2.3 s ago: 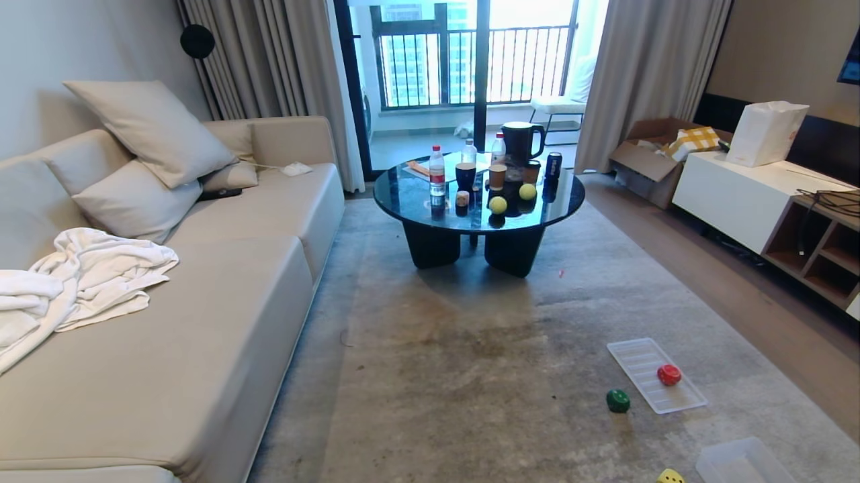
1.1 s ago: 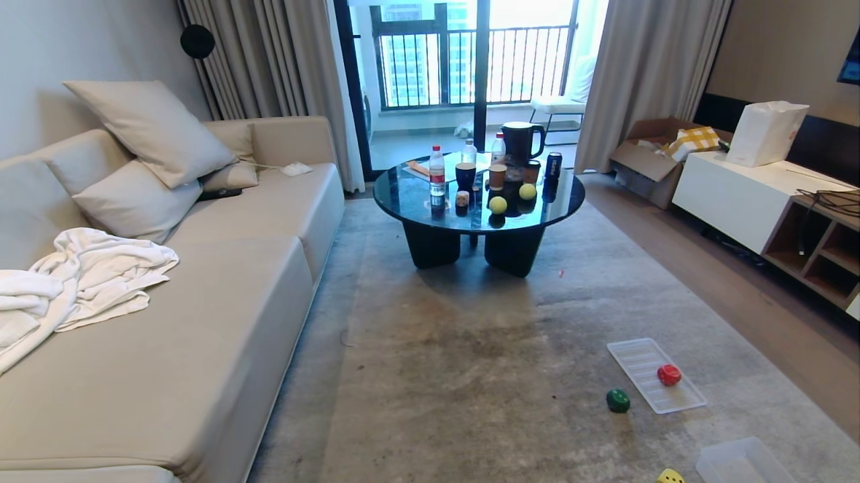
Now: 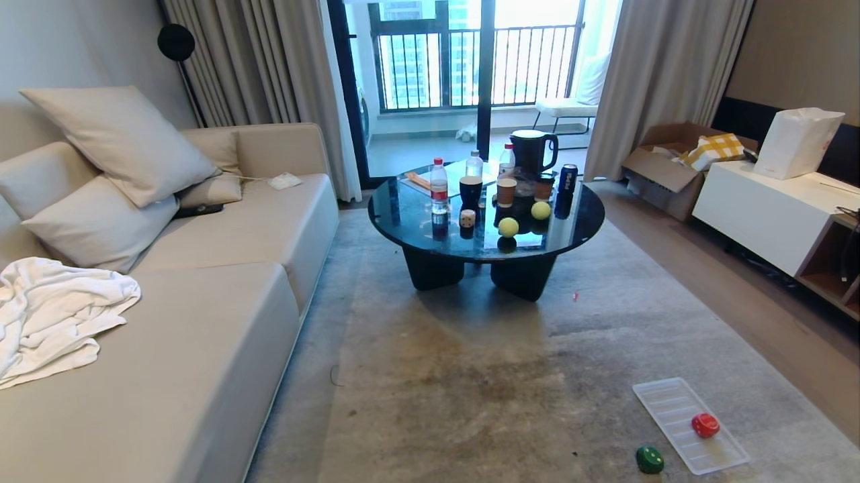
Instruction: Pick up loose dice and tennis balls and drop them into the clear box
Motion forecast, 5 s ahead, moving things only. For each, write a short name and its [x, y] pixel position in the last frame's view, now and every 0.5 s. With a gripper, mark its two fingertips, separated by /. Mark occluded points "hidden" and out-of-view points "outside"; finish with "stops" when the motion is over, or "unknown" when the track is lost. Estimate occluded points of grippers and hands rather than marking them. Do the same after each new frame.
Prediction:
yellow die: hidden hidden hidden hidden hidden [568, 476] [540, 468] [540, 468] [540, 468] [540, 467] [538, 459]

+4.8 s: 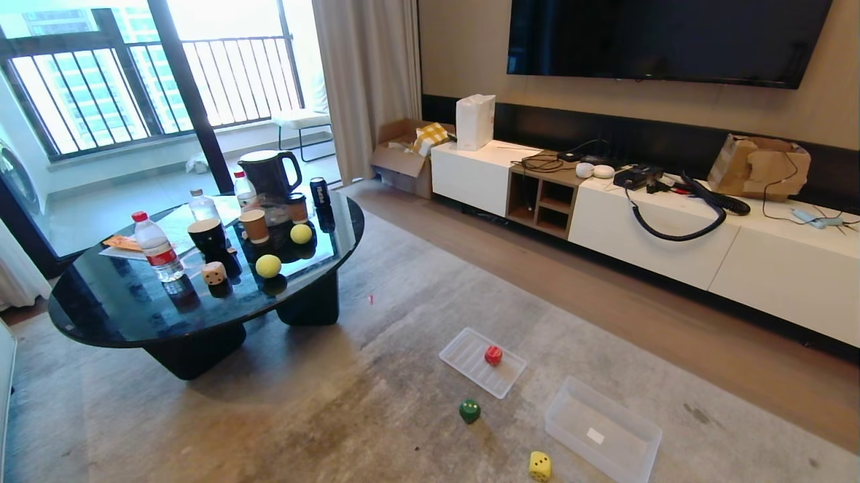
yellow die: [540, 466] [535, 448] [535, 447] [534, 439] [534, 420] [535, 400] [536, 380] [538, 361] [541, 343] [544, 326] [549, 310]

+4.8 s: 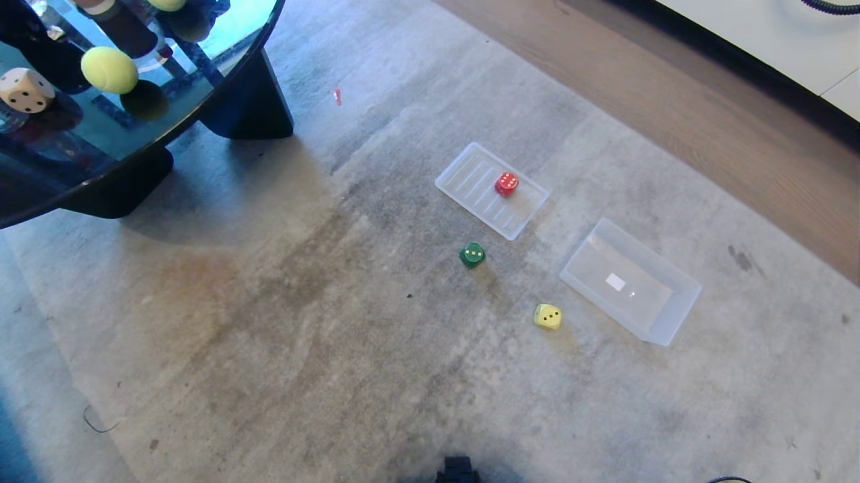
yellow die: [547, 317] [553, 300] [558, 290] stops
robot's right gripper: outside outside outside outside outside outside [767, 333]/[768, 333] [660, 315]/[667, 316] [599, 319]/[631, 322] [570, 298]/[608, 300] [557, 292]/[597, 293]

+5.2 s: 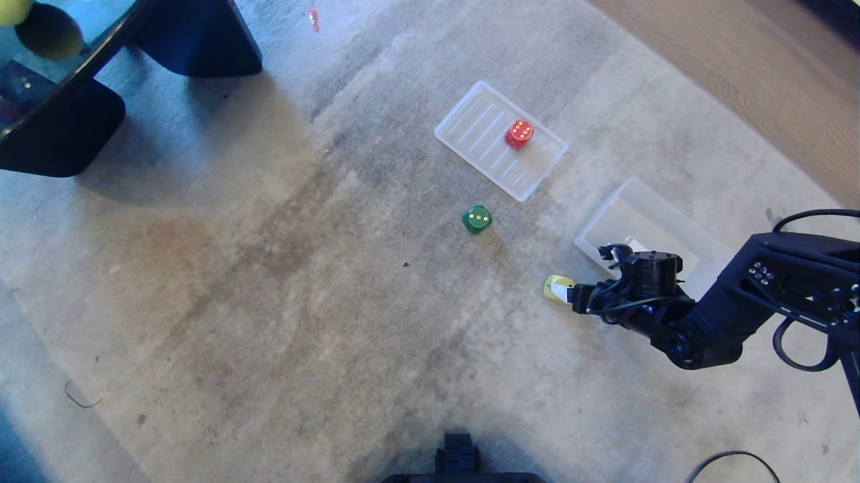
yellow die: [559, 288] [559, 288] [563, 288] [588, 296] [697, 337] [766, 364] hidden hidden hidden hidden hidden
robot's right gripper: [551, 293]/[591, 294] [541, 295]/[581, 294] [549, 292]/[572, 291] [569, 298]/[591, 298] [660, 320]/[691, 318] [804, 423]/[850, 418] outside outside outside stops

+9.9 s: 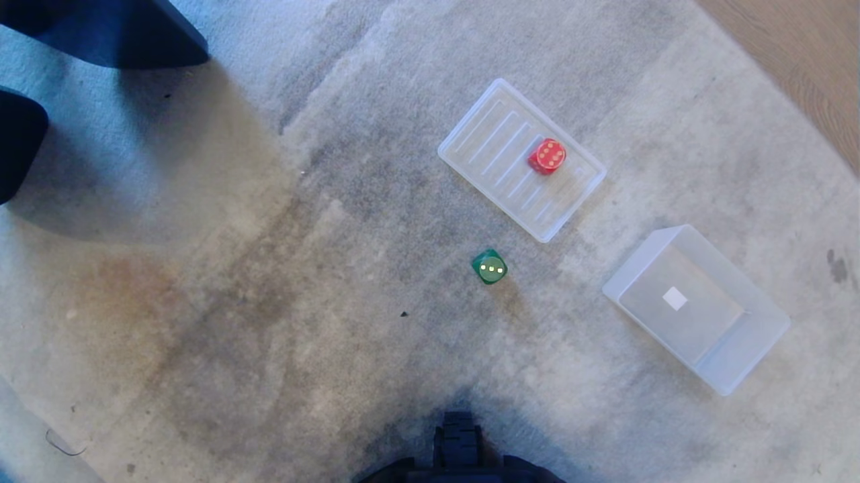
yellow die: hidden hidden [803, 351] [721, 323] [683, 325] [676, 323] stops
robot's right gripper: outside outside [774, 330]/[816, 343] [700, 323]/[734, 337] [686, 329]/[731, 348] [716, 337]/[782, 365] [795, 388]/[838, 401] outside outside outside outside

